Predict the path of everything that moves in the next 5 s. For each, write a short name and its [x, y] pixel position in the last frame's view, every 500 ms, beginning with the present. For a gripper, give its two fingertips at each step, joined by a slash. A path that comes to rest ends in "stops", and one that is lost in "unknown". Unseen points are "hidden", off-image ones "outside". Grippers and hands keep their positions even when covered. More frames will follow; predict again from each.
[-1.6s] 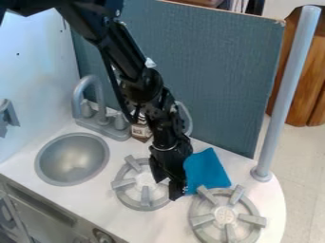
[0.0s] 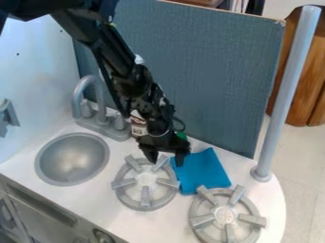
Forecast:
black robot gripper: [153, 162]/[179, 165] [161, 154]/[186, 153] [168, 146]/[192, 141] [175, 146]/[197, 138] [177, 145]/[196, 135] [175, 144]/[195, 135] [171, 146]/[190, 137] [166, 146]/[183, 139] [166, 145]/[178, 141] [166, 146]/[179, 141] [165, 142]/[178, 136]

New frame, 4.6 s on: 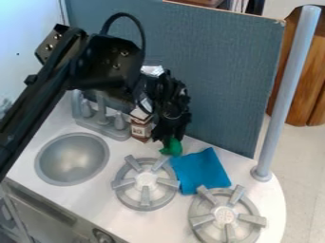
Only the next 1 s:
black robot gripper: [167, 147]/[179, 142] [164, 143]/[177, 137] [159, 147]/[174, 140]

